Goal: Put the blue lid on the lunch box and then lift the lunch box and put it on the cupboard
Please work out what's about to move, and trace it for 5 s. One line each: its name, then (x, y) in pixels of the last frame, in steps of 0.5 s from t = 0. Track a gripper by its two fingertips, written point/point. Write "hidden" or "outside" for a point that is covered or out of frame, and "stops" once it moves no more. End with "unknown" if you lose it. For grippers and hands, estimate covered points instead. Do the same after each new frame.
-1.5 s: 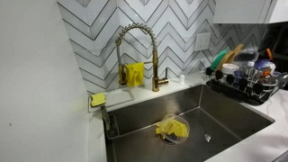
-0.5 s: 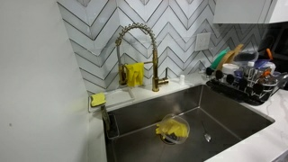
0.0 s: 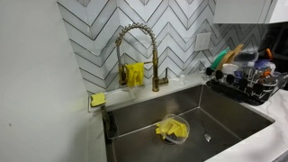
blue plastic lid: (261, 66) (261, 66) (261, 66) (261, 66) (261, 66) (261, 66) (261, 66) (261, 65) (264, 61) (270, 56) (274, 52)
black robot gripper: outside outside outside (270, 52)/(273, 61) (266, 53)/(270, 61) (262, 54)/(267, 62) (261, 55)/(266, 62) (264, 56)/(266, 60) (270, 51)/(273, 54) (280, 46)/(283, 49) outside

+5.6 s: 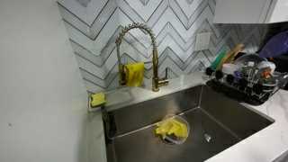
blue plastic lid: (276, 45) (272, 52) (264, 56) (258, 57) (252, 59) (252, 59) stops
black robot gripper: outside (285, 46)/(286, 49) (278, 49)/(279, 53) (272, 51)/(273, 55) (266, 53)/(268, 57) (266, 54)/(267, 57) (265, 53)/(267, 58) (264, 51)/(268, 59) (262, 51)/(265, 58) (262, 51)/(264, 58) (263, 51)/(264, 55)

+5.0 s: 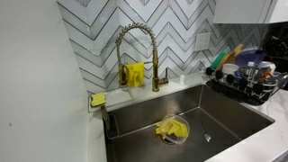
blue plastic lid: (250, 58) (259, 49) (276, 44) hidden hidden hidden hidden hidden hidden hidden hidden
clear plastic lunch box: (249, 62) (258, 54) (276, 49) hidden hidden hidden hidden hidden hidden hidden hidden
black robot gripper: (263, 51)/(264, 55) (274, 42)/(275, 47) outside outside outside outside outside outside outside outside outside

